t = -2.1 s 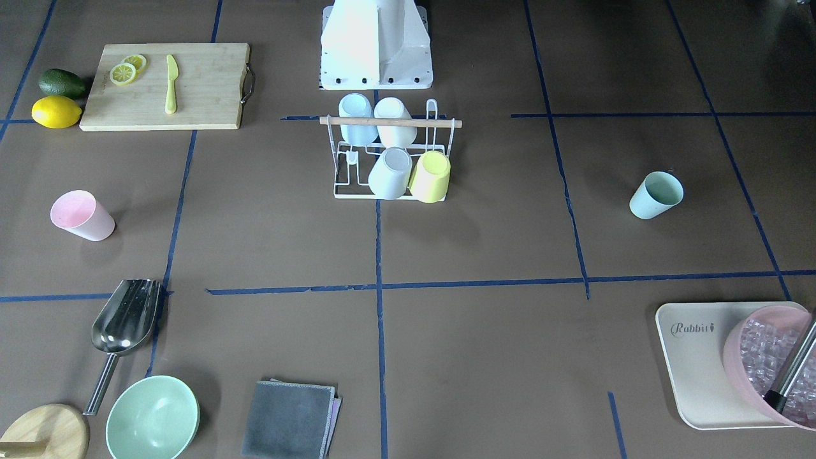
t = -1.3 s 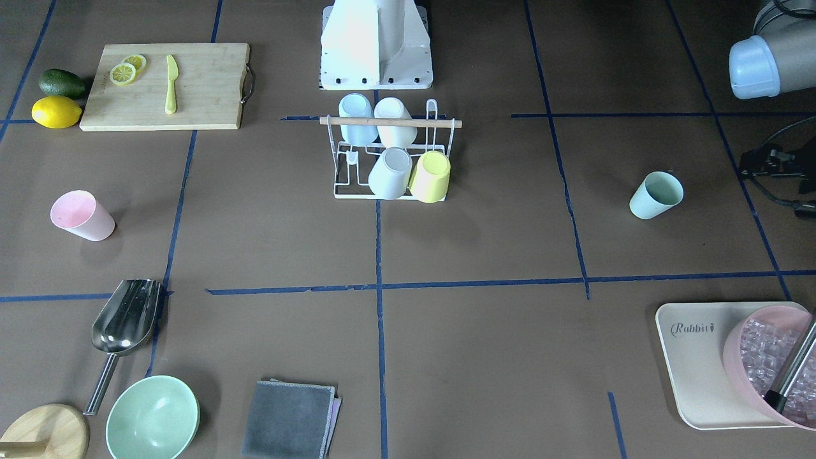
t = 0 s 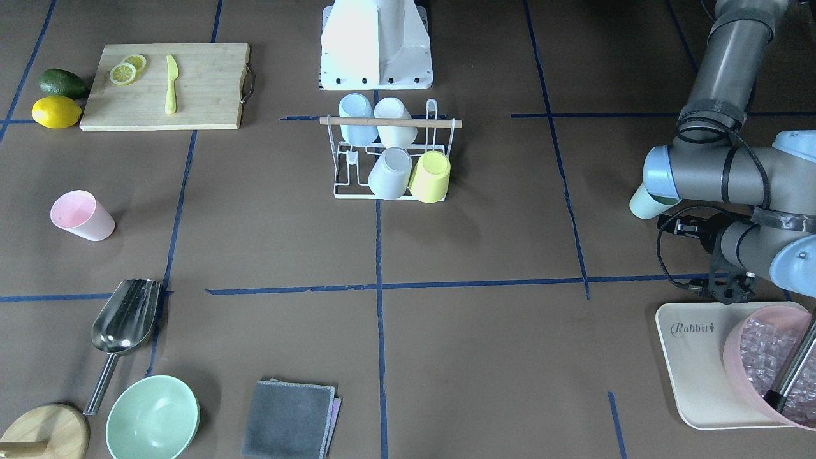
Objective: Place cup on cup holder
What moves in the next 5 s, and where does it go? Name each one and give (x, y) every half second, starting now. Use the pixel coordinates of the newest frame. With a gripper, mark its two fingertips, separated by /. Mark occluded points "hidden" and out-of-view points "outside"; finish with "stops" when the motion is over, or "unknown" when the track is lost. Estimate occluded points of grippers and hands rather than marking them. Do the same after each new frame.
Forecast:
mint green cup: (655, 195) hidden hidden hidden hidden hidden hidden hidden hidden (656, 224) (618, 228)
robot's left gripper: (710, 226)/(663, 219) (701, 226)/(656, 220) (688, 222)/(645, 219) (683, 215)/(640, 214) (678, 206)/(635, 207) (670, 196)/(628, 197) (671, 189)/(629, 191) (668, 189)/(638, 191) (677, 200)/(645, 197) (674, 224)/(641, 212) (634, 245)/(604, 222)
robot's right gripper: outside (40, 261)/outside (86, 251)/(36, 251) (106, 238)/(58, 238) (111, 230)/(64, 230) (113, 227)/(66, 228) (114, 228)/(67, 228) (114, 227)/(69, 227) (112, 225)/(79, 225) (107, 229)/(73, 229) (114, 246)/(76, 246)

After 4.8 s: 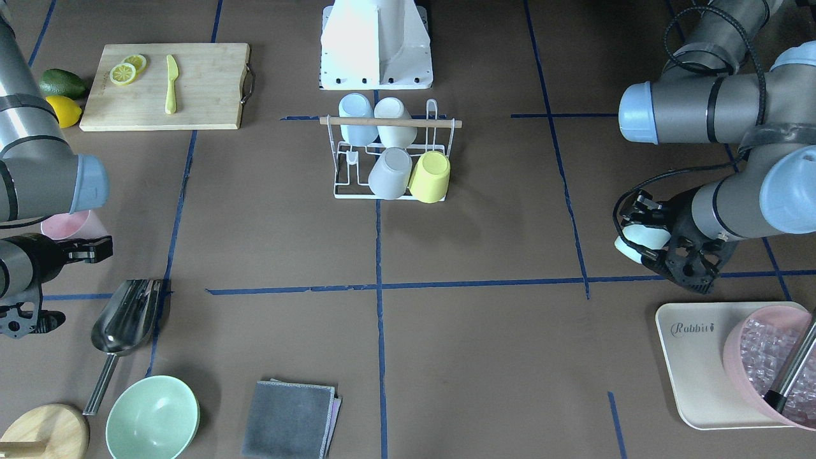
pink cup: (75, 228) (84, 223) (119, 246) (157, 274) (198, 283) (254, 254) (325, 197) (380, 150) (373, 140) (366, 131) (364, 130)
mint green cup: (644, 240) (572, 206) (546, 177) (528, 149) (501, 118) (474, 93) (453, 77) (436, 66) (433, 78) (431, 90) (432, 99)
robot's left gripper: (656, 241)/(624, 223) (584, 226)/(559, 198) (549, 191)/(530, 161) (528, 174)/(512, 143) (497, 143)/(483, 111) (471, 118)/(455, 87) (447, 88)/(432, 59) (428, 91)/(413, 66) (423, 101)/(408, 76) (427, 111)/(412, 87) (431, 118)/(416, 94)
robot's right gripper: (110, 242)/(72, 242) (118, 241)/(77, 243) (162, 242)/(123, 258) (199, 265)/(163, 293) (229, 283)/(196, 319) (281, 258)/(255, 300) (370, 198)/(351, 238) (409, 126)/(400, 164) (403, 103)/(400, 138) (387, 116)/(385, 150) (386, 119)/(386, 154)

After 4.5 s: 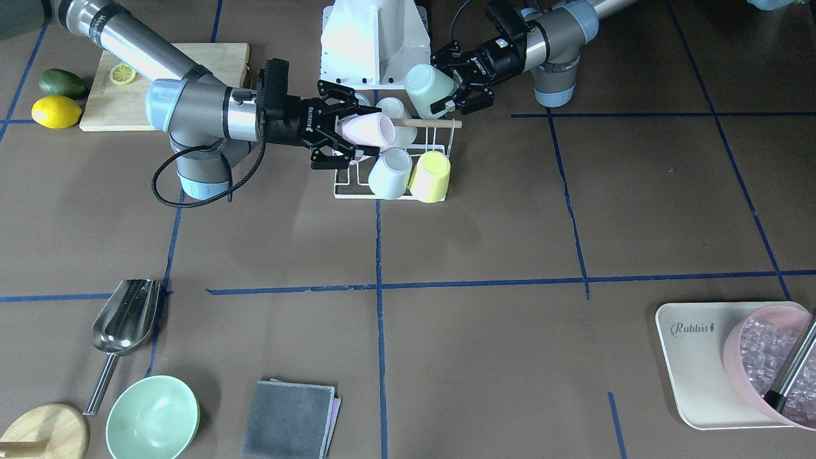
pink cup: (366, 130) (364, 130) (362, 131) (360, 133) (356, 146) (351, 158) stops
mint green cup: (431, 91) (432, 100) (433, 109) (434, 118) stops
robot's left gripper: (427, 112)/(412, 88) (431, 118)/(416, 95) (439, 119)/(423, 95) (452, 118)/(428, 85) (452, 115)/(428, 81) (458, 85)/(433, 48) (461, 80)/(432, 45) (485, 140)/(448, 110) (553, 201)/(506, 173) (639, 212)/(589, 189) (712, 188)/(660, 172)
robot's right gripper: (385, 116)/(384, 151) (387, 119)/(388, 153) (388, 118)/(389, 152) (375, 114)/(377, 152) (371, 112)/(372, 159) (376, 144)/(370, 197) (379, 192)/(356, 249) (351, 242)/(311, 287) (287, 272)/(235, 301) (233, 281)/(176, 299) (176, 276)/(119, 292)

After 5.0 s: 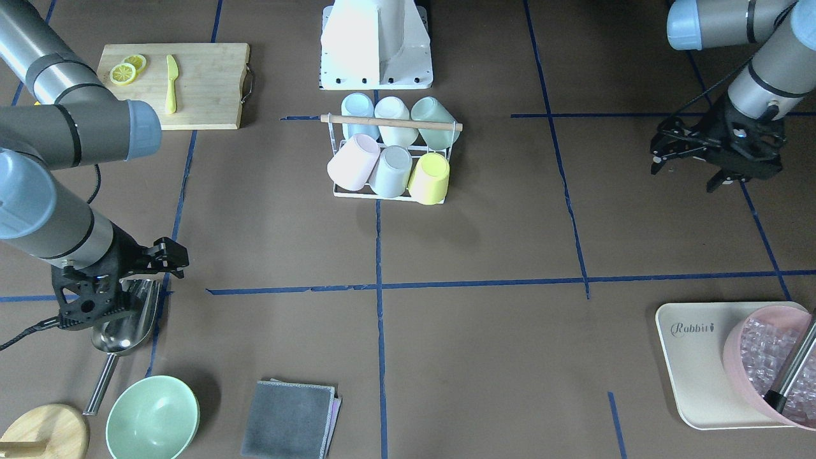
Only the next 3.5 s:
robot's left gripper: (705, 190)/(654, 174) (803, 169)/(750, 162) outside outside outside outside stops
robot's right gripper: (181, 276)/(124, 292) (115, 269)/(57, 279) (50, 241)/outside outside outside outside stops

